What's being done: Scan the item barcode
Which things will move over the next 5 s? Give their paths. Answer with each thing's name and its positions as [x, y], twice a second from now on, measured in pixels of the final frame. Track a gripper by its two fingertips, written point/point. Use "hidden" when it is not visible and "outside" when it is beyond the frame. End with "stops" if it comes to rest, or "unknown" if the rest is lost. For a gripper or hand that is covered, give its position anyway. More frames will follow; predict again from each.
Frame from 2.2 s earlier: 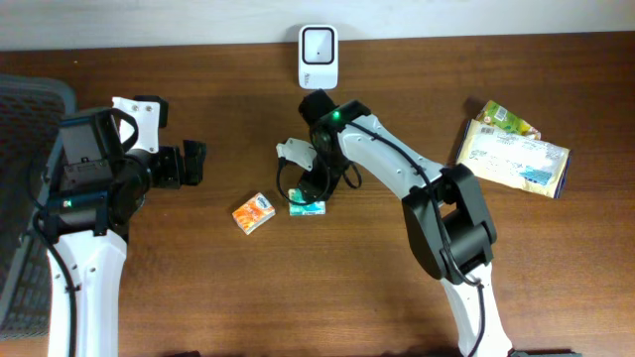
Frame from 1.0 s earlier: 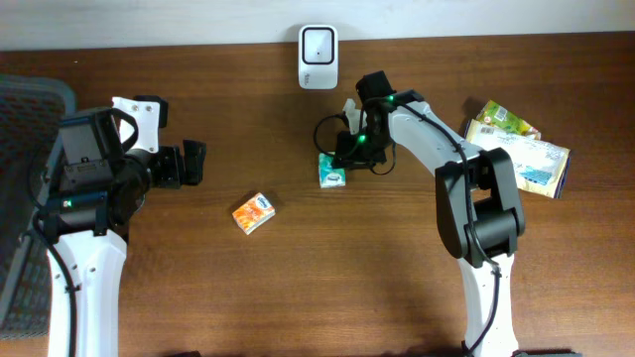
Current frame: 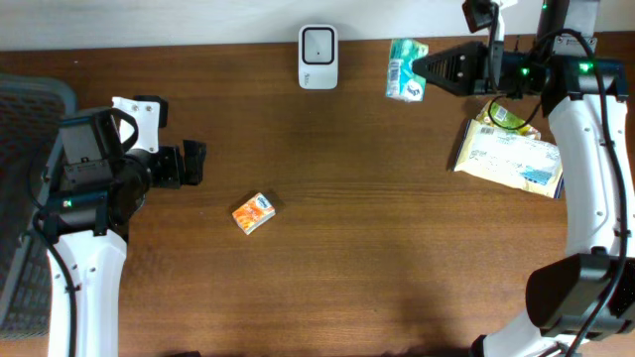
teal tissue pack: [407, 70] [330, 48] [315, 60] hidden [449, 156] [446, 156] stops
orange tissue pack: [253, 213] [253, 213] [253, 213] [253, 213] [253, 213] [253, 214] [253, 214] [276, 203] [285, 194] [295, 182] [295, 182]
right gripper: [413, 68]/[414, 63] [331, 52]/[335, 47] [316, 61]/[321, 57] [316, 58]/[322, 53] [447, 155]/[450, 147] [363, 180]/[364, 172] [279, 206]/[278, 197] [284, 198]/[281, 190] [284, 195]/[285, 187] [299, 184]/[298, 175] [302, 184]/[302, 177]

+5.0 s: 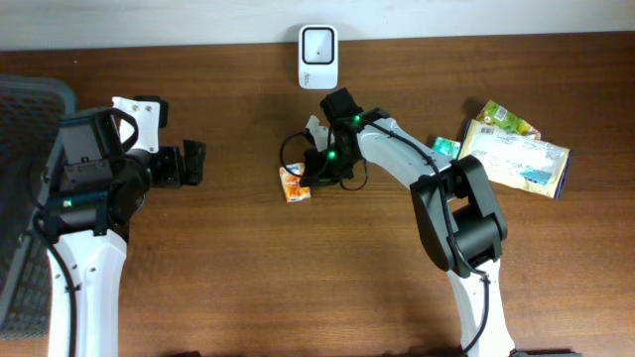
orange tissue pack: [295, 182] [332, 132] [369, 81] hidden hidden hidden [440, 163] [459, 156] stops
left gripper: [204, 145]/[200, 182] [204, 145]/[200, 182] [204, 145]/[200, 182] [204, 145]/[200, 182] [204, 145]/[200, 182] [204, 145]/[200, 182] [204, 145]/[200, 182] [204, 145]/[200, 182] [204, 145]/[200, 182] [204, 145]/[200, 182] [182, 154]/[202, 180]
right gripper: [302, 184]/[302, 177] [339, 138]/[340, 131] [376, 91]/[378, 86] [317, 58]/[324, 53] [317, 58]/[324, 53] [371, 104]/[376, 98] [439, 162]/[442, 154] [463, 189]/[462, 148] [490, 186]/[536, 165] [464, 187]/[530, 186] [438, 216]/[493, 211]

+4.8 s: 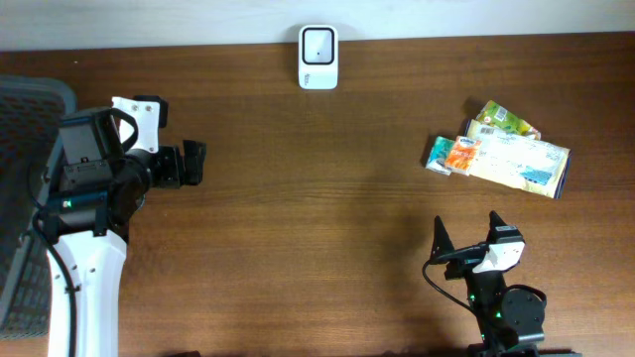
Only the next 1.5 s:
left gripper: [204, 145]/[200, 182] [148, 168]/[205, 177] [160, 211]/[222, 217] [169, 219]/[230, 228]

